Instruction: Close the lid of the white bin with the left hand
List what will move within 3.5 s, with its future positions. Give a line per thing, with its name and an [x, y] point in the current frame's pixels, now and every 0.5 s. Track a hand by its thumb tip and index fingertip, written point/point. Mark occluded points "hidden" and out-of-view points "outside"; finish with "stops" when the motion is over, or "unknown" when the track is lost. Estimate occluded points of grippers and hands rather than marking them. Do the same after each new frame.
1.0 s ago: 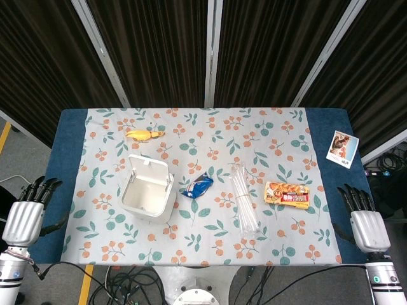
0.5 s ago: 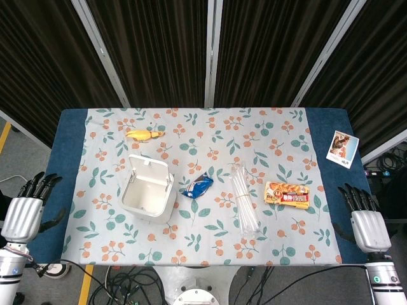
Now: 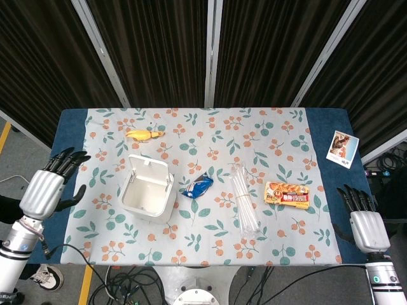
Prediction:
white bin lid: [149, 170] [149, 170] [149, 170] [149, 173] [149, 179] [147, 188] stops
left robot hand: [85, 185]/[90, 157] [130, 182]/[146, 158] [141, 181]/[158, 159] [140, 183]/[158, 162] [134, 195]/[152, 173] [129, 209]/[144, 186] [128, 216]/[142, 193] [128, 217]/[142, 194]

